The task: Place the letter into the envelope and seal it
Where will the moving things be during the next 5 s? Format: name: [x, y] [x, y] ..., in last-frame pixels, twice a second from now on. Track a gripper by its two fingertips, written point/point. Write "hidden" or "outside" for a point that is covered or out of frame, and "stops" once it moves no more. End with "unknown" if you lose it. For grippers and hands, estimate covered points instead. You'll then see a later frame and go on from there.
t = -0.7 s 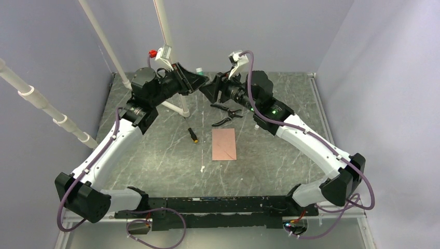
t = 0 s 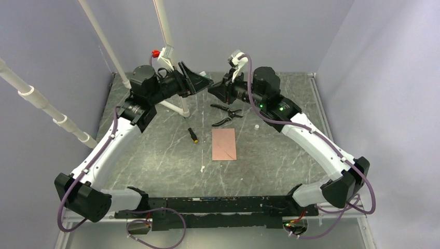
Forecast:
green and white glue stick: [205, 78] [211, 94] [206, 96] [198, 97] [191, 99] [191, 98] [191, 98] [195, 97] [202, 89] [205, 85] [203, 77]
small white cap: [256, 127] [256, 127] [256, 127] [256, 127] [256, 127] [256, 127] [256, 127] [248, 115] [226, 94] [216, 87] [214, 80]
robot's left gripper: [204, 83]/[212, 81] [212, 93]/[217, 90] [212, 96]/[213, 95] [192, 96]/[195, 95] [190, 97]/[192, 96] [189, 97]/[192, 96] [190, 97]/[192, 97] [191, 97]/[193, 97] [202, 86]/[204, 86] [205, 83]/[206, 83] [205, 76]/[205, 76]
robot's right gripper: [209, 89]/[211, 87] [214, 101]/[216, 98] [215, 101]/[216, 98] [225, 98]/[240, 92] [255, 118]/[267, 121] [255, 126]/[264, 127] [256, 127]/[261, 127] [252, 122]/[253, 122] [227, 82]/[227, 82] [216, 87]/[216, 86] [216, 80]/[216, 80]

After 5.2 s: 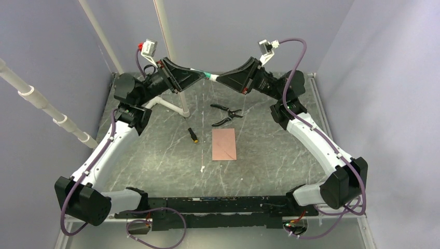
green and white glue stick: [202, 74] [199, 70] [197, 67] [195, 66] [194, 64] [202, 71] [220, 101] [226, 125] stops
small white cap: [214, 78] [212, 73] [209, 70] [207, 68] [207, 66] [214, 72] [229, 99] [233, 123] stops
robot's left gripper: [204, 73]/[204, 73] [203, 70]/[203, 71] [201, 66]/[201, 67] [200, 67]/[201, 69] [201, 64]/[201, 66] [206, 72]/[207, 73] [203, 106]/[213, 105] [194, 115]/[207, 111] [195, 114]/[208, 111] [193, 113]/[207, 108] [168, 115]/[187, 109]
robot's right gripper: [216, 78]/[216, 77] [213, 74]/[212, 73] [208, 69]/[208, 68] [206, 68]/[205, 69] [205, 66]/[204, 66] [214, 69]/[214, 69] [233, 96]/[234, 98] [233, 126]/[234, 127] [233, 122]/[234, 123] [235, 116]/[242, 124] [251, 103]/[265, 113]

